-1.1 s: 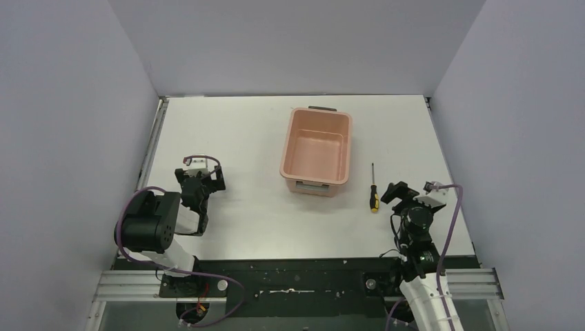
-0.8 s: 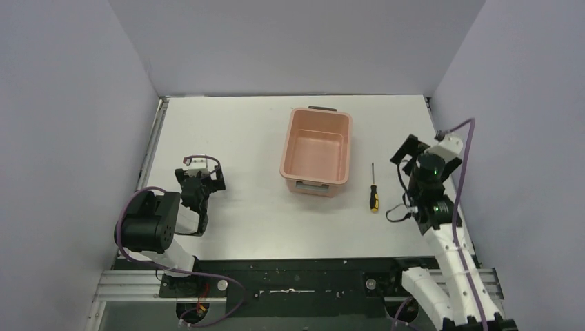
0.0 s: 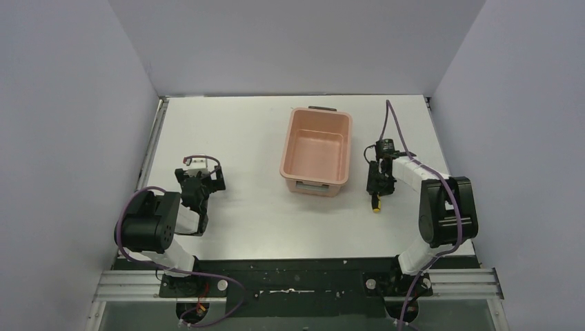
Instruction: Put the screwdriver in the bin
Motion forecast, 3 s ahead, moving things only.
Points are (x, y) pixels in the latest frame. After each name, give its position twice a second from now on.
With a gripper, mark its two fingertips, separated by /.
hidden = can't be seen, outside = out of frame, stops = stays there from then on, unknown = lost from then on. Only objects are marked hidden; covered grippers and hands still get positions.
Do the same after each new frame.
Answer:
screwdriver with black and yellow handle: (374, 188) (369, 153) (343, 132) (316, 161) stops
right gripper: (371, 191)/(380, 192) (366, 155)/(374, 156) (340, 134)/(348, 135) (312, 167)/(323, 167) (307, 147)/(339, 144) (326, 127)/(370, 123) (373, 165)/(415, 172)

